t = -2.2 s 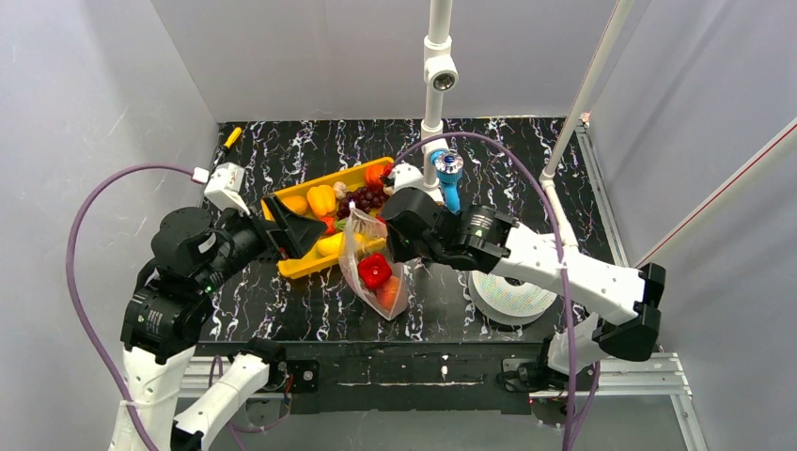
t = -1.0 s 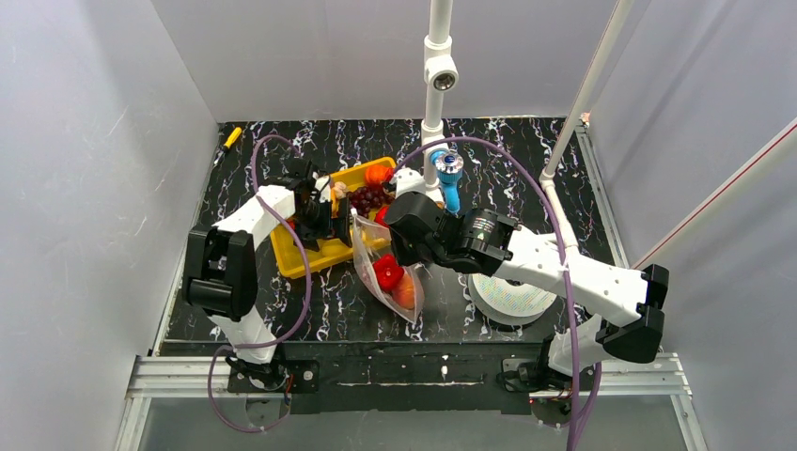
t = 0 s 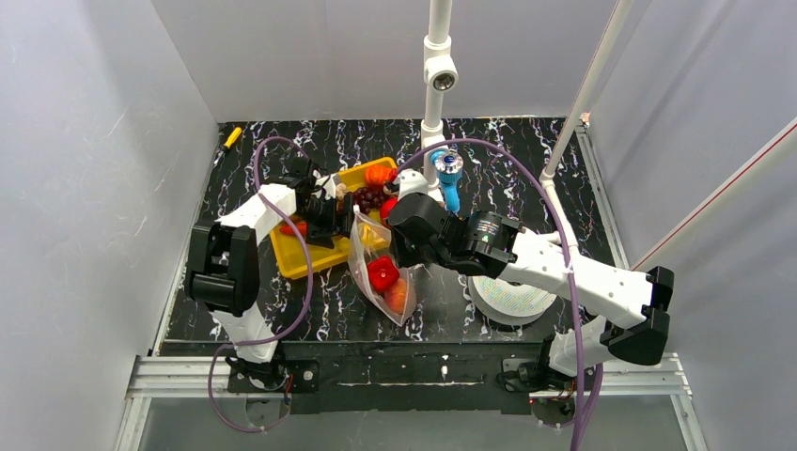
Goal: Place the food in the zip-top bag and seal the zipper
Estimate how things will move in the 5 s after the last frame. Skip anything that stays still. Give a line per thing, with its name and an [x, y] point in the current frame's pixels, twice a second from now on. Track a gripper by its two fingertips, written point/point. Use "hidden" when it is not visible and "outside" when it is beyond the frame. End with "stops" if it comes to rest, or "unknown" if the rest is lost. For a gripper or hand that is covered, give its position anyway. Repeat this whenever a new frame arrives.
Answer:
clear zip-top bag: [381, 268] [385, 268] [385, 267] [385, 267] [384, 267] [381, 266] [382, 265] [371, 255] [370, 255] [364, 258] [355, 263]
yellow mango: [351, 240] [360, 235] [367, 229] [367, 229] [361, 223] [340, 206] [316, 208] [329, 239] [339, 258] stops
carrot with green top: [311, 228] [313, 227] [315, 233] [315, 234] [314, 233] [315, 236] [318, 244] stops
red bell pepper: [382, 273] [385, 273] [385, 272] [385, 272] [384, 271] [382, 270] [382, 269] [370, 263] [370, 263] [364, 263] [354, 266]
peach: [396, 295] [400, 295] [398, 294] [398, 294] [398, 294] [397, 294] [398, 292] [391, 287] [392, 285] [388, 283] [377, 289]
robot's left gripper: [338, 244]/[360, 241] [348, 245]/[369, 240] [360, 245]/[368, 243] [359, 243]/[366, 242] [351, 238]/[360, 237] [325, 219]/[335, 218] [305, 235]/[315, 234] [316, 271]/[323, 270] [327, 285]/[333, 281] [332, 278]/[336, 270] [335, 272]/[338, 258]
robot's right gripper: [392, 248]/[392, 248] [391, 249]/[391, 249] [390, 249]/[390, 249] [390, 248]/[390, 248] [388, 247]/[388, 247] [390, 248]/[390, 248] [387, 243]/[387, 243] [370, 229]/[370, 229] [364, 228]/[364, 228] [359, 228]/[359, 228] [355, 234]/[355, 234]

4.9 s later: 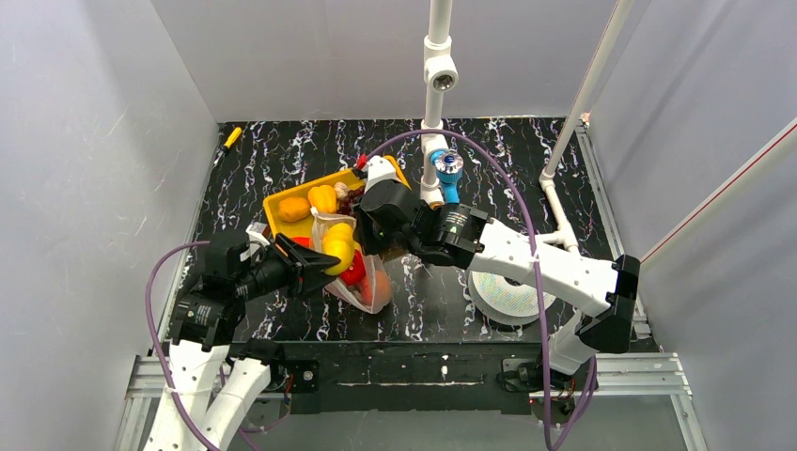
clear zip-top bag: [354, 263] [359, 265] [368, 266] [376, 267] stops
yellow mango: [337, 249] [360, 283] [371, 285] [382, 286] stops
carrot with green top: [313, 244] [313, 244] [314, 244] [315, 244] [317, 243] [319, 238] [321, 232] [325, 223] [325, 234] [336, 266] [363, 279]
orange-brown potato: [294, 208] [294, 208] [293, 208] [293, 208] [293, 208] hidden hidden [288, 222] [293, 240] [298, 237] hidden
red bell pepper: [352, 267] [360, 264] [368, 264] [377, 264] stops
peach: [376, 289] [382, 289] [391, 288] [400, 287] stops
robot's left gripper: [335, 273]/[338, 263] [338, 276]/[346, 253] [267, 240]/[299, 230] [289, 239]/[320, 222] [300, 250]/[317, 225] [306, 247]/[320, 228] [309, 237]/[315, 231] [320, 214]/[326, 208] [324, 221]/[330, 217] [331, 259]/[335, 259] [375, 279]/[379, 277]
robot's right gripper: [355, 234]/[355, 234] [361, 237]/[361, 237] [385, 234]/[385, 234] [393, 237]/[393, 237] [395, 240]/[395, 240] [397, 241]/[397, 241] [393, 243]/[393, 243] [388, 242]/[388, 242] [389, 242]/[389, 242] [384, 242]/[384, 242] [381, 241]/[381, 241]

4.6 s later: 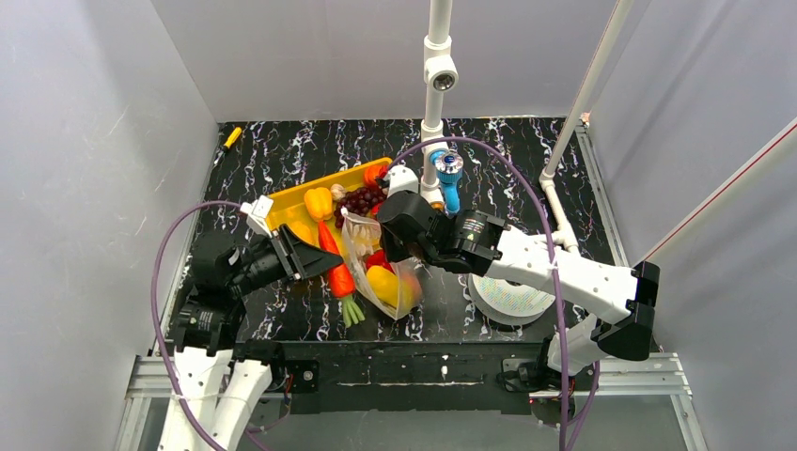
carrot with green top: [339, 273] [369, 280] [386, 282] [393, 279] stops
robot's left gripper: [336, 262]/[339, 261] [379, 278]/[383, 274] [379, 265]/[388, 258] [367, 256]/[384, 247] [320, 254]/[344, 254] [283, 259]/[322, 256] [286, 230]/[317, 217] [291, 235]/[319, 224] [288, 241]/[314, 231] [297, 238]/[311, 234] [297, 235]/[312, 230]

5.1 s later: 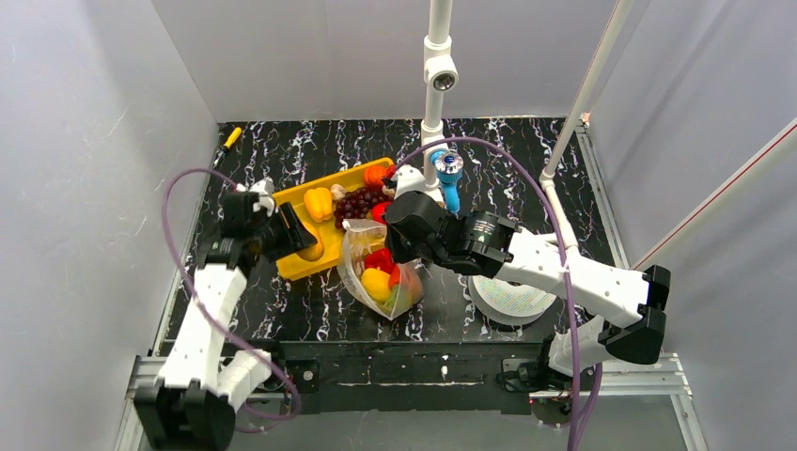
orange-brown potato: [308, 243] [305, 260] [344, 260] [357, 270] [363, 273] [367, 278] [370, 278] [374, 278] [380, 280] stops
robot's left gripper: [300, 245]/[314, 239] [295, 266]/[308, 262] [334, 264]/[342, 263] [350, 275]/[361, 272] [355, 264]/[370, 259] [350, 261]/[370, 256] [294, 234]/[323, 238] [259, 207]/[299, 205] [280, 191]/[315, 188] [306, 205]/[337, 202] [312, 204]/[331, 202]

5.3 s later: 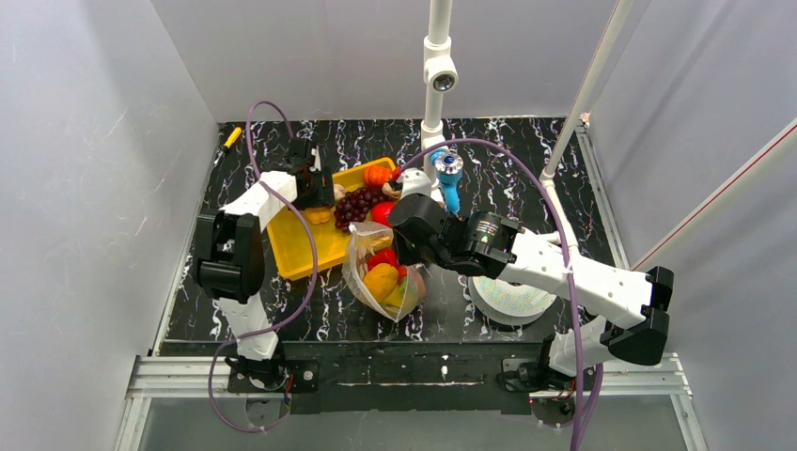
orange-brown potato: [380, 282] [380, 282] [377, 283] [378, 283] [376, 285] [372, 287] [377, 288] [378, 288] [384, 285] [373, 287] [365, 288]
yellow bell pepper: [318, 206] [301, 195] [327, 252] [350, 268] [367, 274] [366, 268] [374, 282] [375, 281] [380, 279] [368, 278] [358, 282]
robot's left gripper: [309, 205]/[329, 204] [292, 198]/[315, 196] [311, 257]/[329, 255] [341, 275]/[350, 277] [355, 277]/[369, 275] [348, 261]/[370, 256] [342, 255]/[364, 255] [351, 289]/[364, 289] [365, 290]/[375, 289] [370, 263]/[384, 259] [352, 254]/[370, 253]
robot's right gripper: [394, 245]/[394, 245] [394, 245]/[394, 245] [390, 247]/[390, 247] [388, 245]/[388, 245] [383, 242]/[383, 242] [386, 242]/[386, 242] [388, 243]/[388, 243] [389, 242]/[389, 242] [387, 240]/[387, 240] [382, 247]/[382, 247] [373, 245]/[373, 245]

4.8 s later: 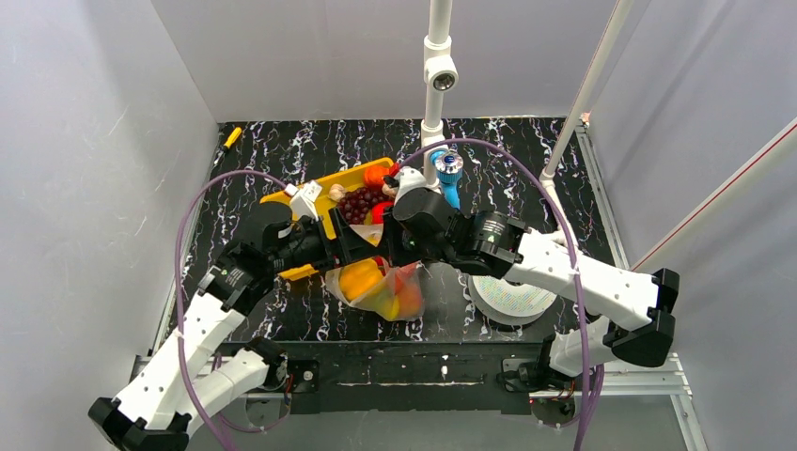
clear zip-top bag: [375, 275] [367, 276] [368, 277] [369, 277] [374, 271] [359, 284] [343, 295] [358, 292] [371, 289] [381, 287] [388, 286]
yellow mango: [382, 301] [381, 297] [383, 295] [384, 294] [392, 286] [370, 305] [351, 323] [367, 319] [382, 314] [391, 309] [394, 305]
carrot with green top: [390, 283] [381, 279] [381, 279] [381, 278] [387, 272] [371, 289] [356, 305] [369, 301] [381, 297] [392, 294] [401, 288]
orange-brown potato: [366, 288] [364, 291] [366, 292] [366, 292] [365, 288] [339, 291] [322, 300] [338, 299] [353, 299] [369, 301] [376, 300]
yellow bell pepper: [360, 278] [358, 289] [360, 292] [361, 288] [366, 273] [357, 270] [349, 274] [360, 270] [369, 268] [373, 267] [377, 266]
red bell pepper: [377, 269] [367, 269] [366, 269] [367, 269] [376, 265] [368, 284] [359, 299] [375, 291] [387, 285] [391, 285] [381, 288]
peach: [407, 300] [402, 290] [403, 286] [403, 283] [412, 271] [392, 298] [370, 324] [389, 316] [404, 309] [412, 305] [402, 305]
robot's left gripper: [360, 255]/[376, 252] [334, 261]/[349, 265] [343, 299]/[357, 300] [346, 310]/[360, 311] [358, 284]/[375, 282] [344, 267]/[365, 268] [321, 275]/[341, 282] [333, 284]/[354, 290] [331, 274]/[352, 278] [345, 271]/[357, 275] [356, 262]/[356, 262]
robot's right gripper: [378, 249]/[378, 249] [369, 247]/[369, 247] [365, 247]/[365, 247] [364, 248]/[364, 248] [359, 251]/[359, 251] [354, 252]/[354, 252] [361, 255]/[361, 255] [364, 256]/[364, 256] [370, 258]/[370, 258] [374, 257]/[374, 257] [392, 255]/[394, 254]

